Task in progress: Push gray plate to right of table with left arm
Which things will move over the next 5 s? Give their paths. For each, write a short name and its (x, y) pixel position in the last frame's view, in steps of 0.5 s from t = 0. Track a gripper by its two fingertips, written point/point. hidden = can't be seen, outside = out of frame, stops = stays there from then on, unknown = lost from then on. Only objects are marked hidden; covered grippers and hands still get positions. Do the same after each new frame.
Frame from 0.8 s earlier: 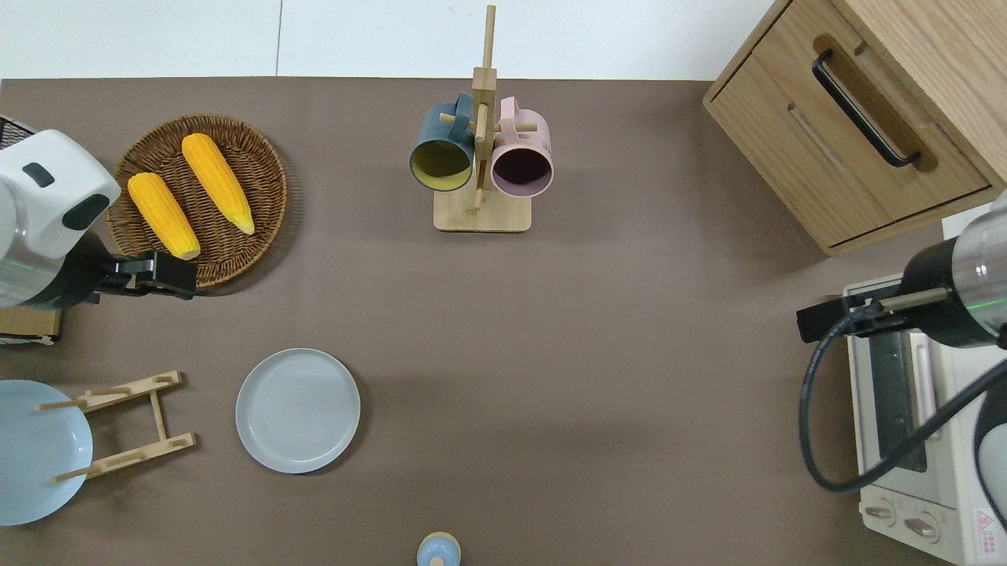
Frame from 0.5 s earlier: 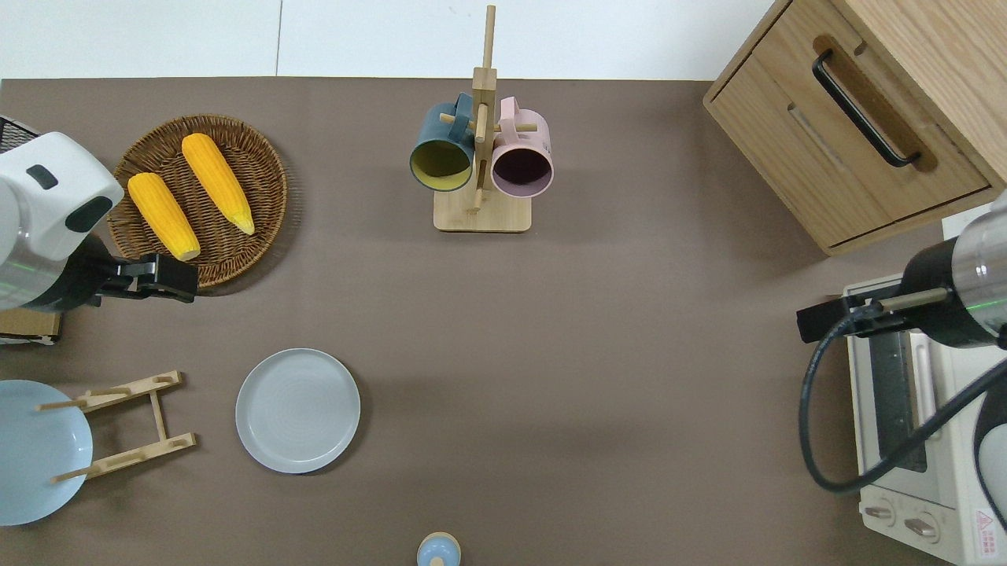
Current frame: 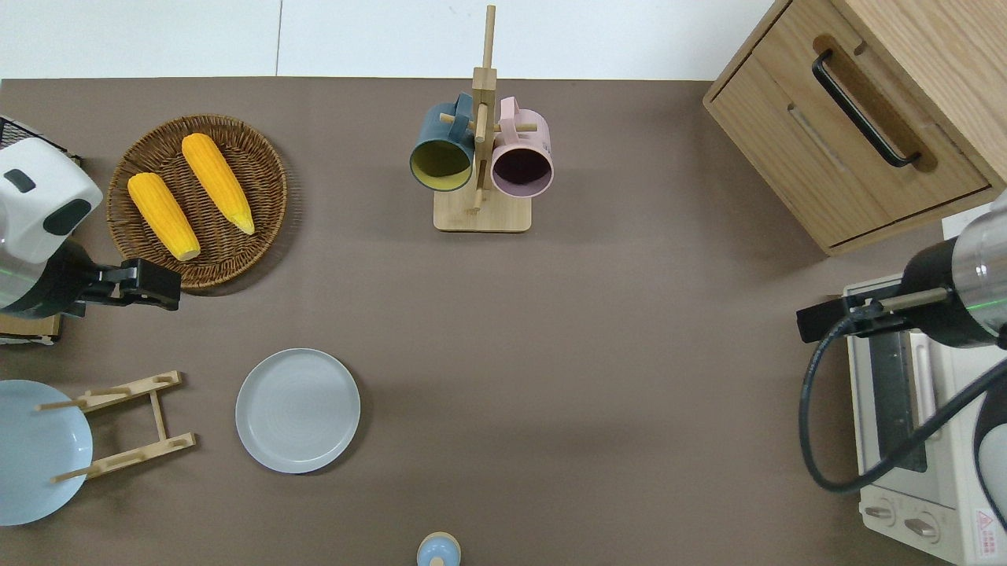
gray plate: (297, 410) (297, 410) (297, 410) (297, 410) (297, 410) (294, 408) (289, 405) (355, 390) (432, 375) (505, 360) (528, 361)
left gripper: (181, 277)/(178, 307) (195, 316)/(194, 343) (206, 356)/(206, 376) (242, 391)/(242, 409) (261, 395)/(261, 412) (260, 396)/(260, 412) (254, 399)/(254, 415) (324, 387)/(327, 402) (406, 372)/(412, 387) (485, 358)/(493, 373) (512, 359)/(520, 373)

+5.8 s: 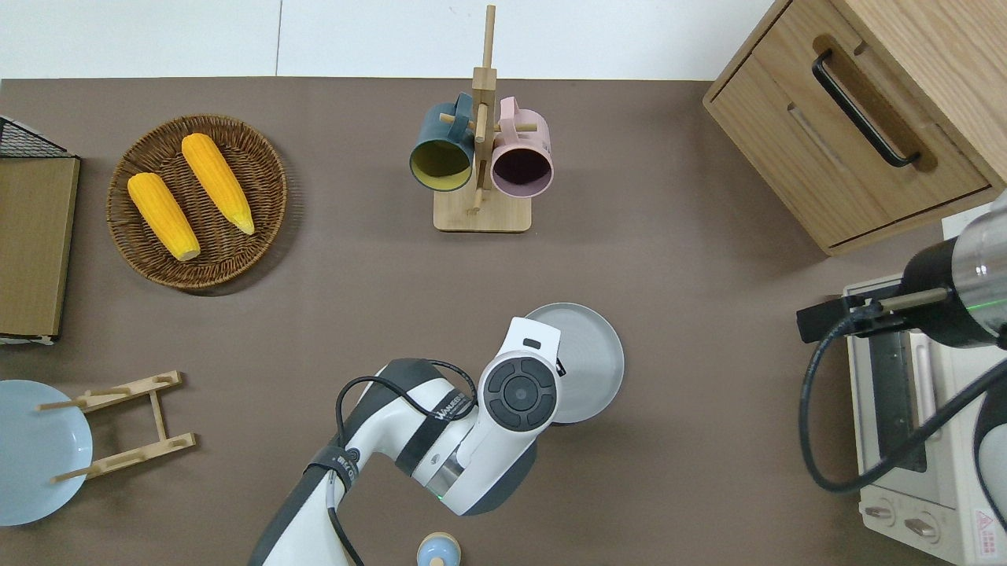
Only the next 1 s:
left gripper: (555, 360)/(565, 373) (523, 333)/(534, 349) (375, 310)/(379, 330)

